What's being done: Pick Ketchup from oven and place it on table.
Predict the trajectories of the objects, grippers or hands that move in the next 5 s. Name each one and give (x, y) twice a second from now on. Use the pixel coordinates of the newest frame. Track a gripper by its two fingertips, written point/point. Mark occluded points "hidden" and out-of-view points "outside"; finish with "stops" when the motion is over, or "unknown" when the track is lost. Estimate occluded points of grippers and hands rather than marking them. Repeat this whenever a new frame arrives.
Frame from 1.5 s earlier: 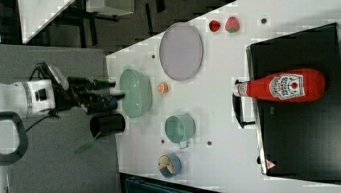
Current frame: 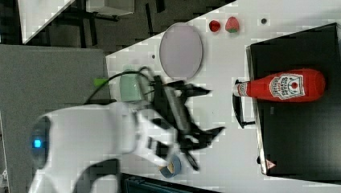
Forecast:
red ketchup bottle: (285, 86) (285, 86) (285, 86) (273, 84) (232, 77) (190, 70) (162, 68) (173, 81) (184, 94) (196, 106) (201, 108)
black robot gripper: (211, 91)/(224, 127) (260, 84)/(269, 124) (270, 78)/(275, 110) (265, 72)/(269, 99) (224, 65)/(232, 93) (182, 59)/(195, 87) (153, 58)/(170, 85) (165, 73)/(181, 95) (178, 87)/(193, 105) (189, 100)/(203, 114) (160, 87)/(175, 103)

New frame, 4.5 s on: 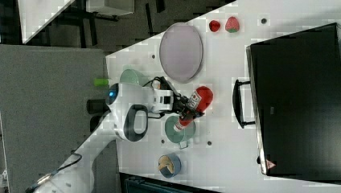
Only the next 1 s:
red ketchup bottle: (196, 106) (201, 108) (207, 109)
black robot gripper: (190, 101)/(204, 114) (162, 88)/(176, 103) (133, 75)/(148, 92)

